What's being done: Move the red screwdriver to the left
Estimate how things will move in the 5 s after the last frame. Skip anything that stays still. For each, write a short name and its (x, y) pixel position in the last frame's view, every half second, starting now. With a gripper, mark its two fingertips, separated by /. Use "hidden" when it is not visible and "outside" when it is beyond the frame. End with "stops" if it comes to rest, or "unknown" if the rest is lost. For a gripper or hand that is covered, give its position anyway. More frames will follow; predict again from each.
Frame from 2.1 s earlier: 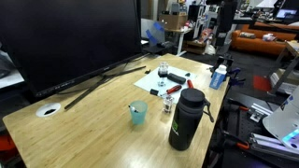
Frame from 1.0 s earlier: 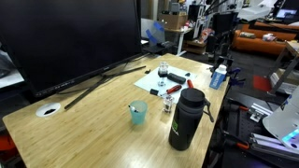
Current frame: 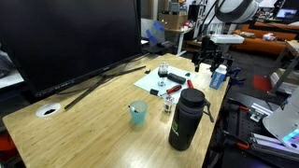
red-handled screwdriver: (192, 87) (192, 87) (192, 87) (192, 87) (192, 87) (192, 87) (193, 87) (194, 81) (195, 71) (189, 69) (188, 66)
gripper: (211, 71)/(197, 72) (210, 71)/(196, 72) (207, 74)/(193, 73) (204, 83)/(190, 82) (201, 87)/(187, 87) (196, 87)/(187, 87) (194, 88)/(190, 88) (196, 80)/(191, 80) (196, 70)/(192, 71) (189, 69)/(186, 71) (189, 65)/(188, 67)

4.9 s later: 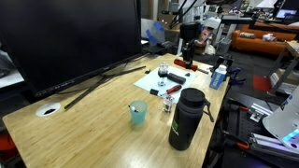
red-handled screwdriver: (188, 66) (186, 64) (181, 65) (164, 69) (150, 77) (146, 83) (145, 87) (145, 91) (145, 94) (145, 96) (145, 97)
gripper: (189, 66)/(188, 68) (187, 63)/(187, 65) (185, 64)/(185, 67) (164, 69)/(164, 71) (150, 77)/(151, 79) (146, 84)/(148, 86) (146, 87)/(147, 89) (146, 92)/(148, 94) (146, 93)/(147, 95) (145, 93)/(148, 96) (142, 86)/(147, 92)

